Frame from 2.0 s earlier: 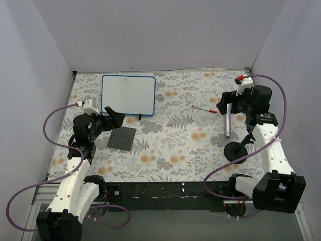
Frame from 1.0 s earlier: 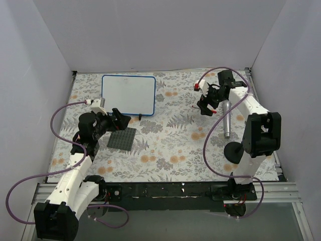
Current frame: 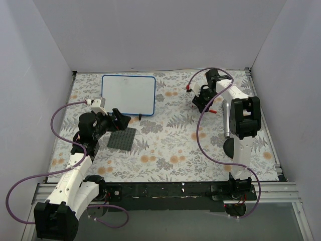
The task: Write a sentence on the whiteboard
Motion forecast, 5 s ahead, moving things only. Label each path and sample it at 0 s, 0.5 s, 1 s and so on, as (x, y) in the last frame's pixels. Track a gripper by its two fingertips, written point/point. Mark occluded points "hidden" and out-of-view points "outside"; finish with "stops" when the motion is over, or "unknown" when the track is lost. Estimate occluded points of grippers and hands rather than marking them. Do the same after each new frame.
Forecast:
white marker pen: (202, 108) (200, 115) (197, 123) (188, 136) (184, 143) (182, 145) (179, 145) (173, 146) (173, 145) (172, 146) (171, 148)
red marker cap: (213, 111) (211, 118) (207, 126) (200, 138) (195, 143) (194, 145) (191, 145) (185, 144) (186, 143) hidden hidden
robot's left gripper: (115, 117)/(130, 117) (116, 117)/(130, 117) (126, 118)/(138, 119) (149, 137)/(155, 134) (165, 142)/(172, 138) (177, 146)/(181, 145) (180, 145)/(181, 145) (169, 145)/(170, 146) (170, 145)/(171, 146) (170, 145)/(170, 147) (168, 144)/(172, 153)
robot's right gripper: (201, 113)/(203, 105) (203, 112)/(203, 110) (197, 124)/(197, 123) (189, 138)/(189, 136) (184, 144)/(184, 143) (183, 145)/(183, 144) (184, 146)/(183, 144) (187, 148)/(184, 133) (182, 149)/(180, 145) (178, 150)/(178, 148) (178, 152)/(177, 151)

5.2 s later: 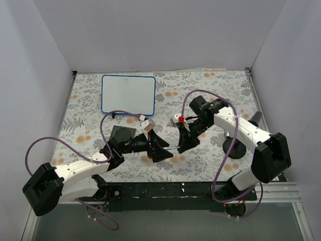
robot's left gripper: (169, 145)/(173, 154) (169, 146)/(172, 152) (168, 144)/(170, 148) (169, 144)/(171, 147) (170, 144)/(172, 148) (171, 148)/(174, 153) stops

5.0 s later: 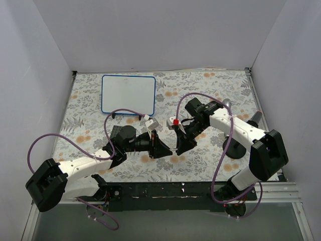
white marker pen: (170, 150) (170, 149) (169, 147) (169, 146) (168, 145) (168, 144) (168, 143) (168, 143) (165, 143) (161, 142) (158, 141)
robot's left gripper: (172, 151)/(173, 153) (170, 147)/(171, 149) (169, 144)/(170, 146) (170, 144)/(171, 145) (171, 143)/(171, 144) (171, 144)/(172, 145) (171, 142)/(172, 143) (171, 142)/(171, 142) (167, 141)/(167, 141) stops
robot's right gripper: (176, 154)/(175, 152) (176, 153)/(175, 152) (174, 152)/(174, 151) (174, 151)/(174, 150) (175, 151)/(174, 149) (174, 149)/(173, 148) (173, 149)/(172, 148) (173, 149)/(172, 148) (177, 151)/(172, 141) (180, 148)/(176, 139) (176, 147)/(176, 146)

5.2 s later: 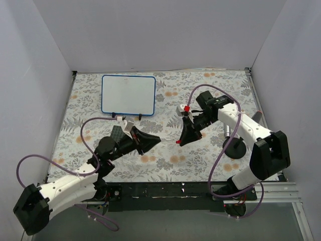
white marker pen: (156, 140) (144, 131) (132, 123) (119, 117) (113, 116) (113, 116) (115, 115) (117, 111) (125, 114) (131, 122) (132, 120)
red marker cap: (180, 142) (188, 133) (196, 124) (202, 119) (202, 119) (202, 119) (202, 119) (202, 119) (202, 119) hidden hidden
blue-framed whiteboard: (128, 95) (128, 95) (128, 95) (128, 95) (128, 95) (128, 95) (130, 91) (137, 88) (164, 118) (169, 123) (170, 124)
robot's left gripper: (159, 137)/(160, 138) (141, 116)/(143, 117) (129, 116)/(131, 117) (120, 114)/(121, 115) (114, 114)/(115, 114) (113, 114)/(115, 114) (114, 113)/(115, 113) (114, 110)/(116, 110) (121, 113)/(122, 114) (128, 121)/(129, 121) (130, 119)/(131, 119)
robot's right gripper: (179, 144)/(178, 143) (190, 133)/(191, 132) (198, 123)/(202, 120) (173, 97)/(177, 92) (154, 95)/(157, 94) (146, 96)/(146, 96) (148, 92)/(148, 92) (157, 87)/(157, 87) (183, 119)/(183, 119) (187, 124)/(187, 124) (188, 123)/(188, 124)

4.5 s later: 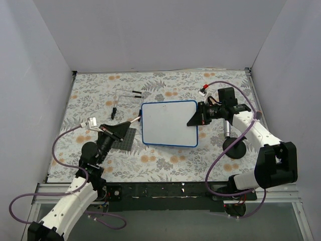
robot's left gripper: (128, 121)/(129, 121) (131, 119)/(132, 119) (133, 118)/(134, 118) (131, 115)/(132, 115) (128, 118)/(129, 117) (129, 119)/(130, 119) stops

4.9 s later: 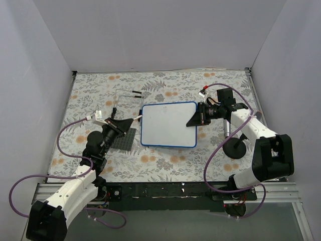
white marker pen: (133, 119) (132, 119) (132, 118) (131, 117) (134, 116) stops
robot's left gripper: (131, 119)/(132, 118) (131, 118)/(131, 118) (131, 118)/(132, 118) (129, 117)/(130, 117) (133, 115)/(134, 114) (134, 114)/(135, 113) stops

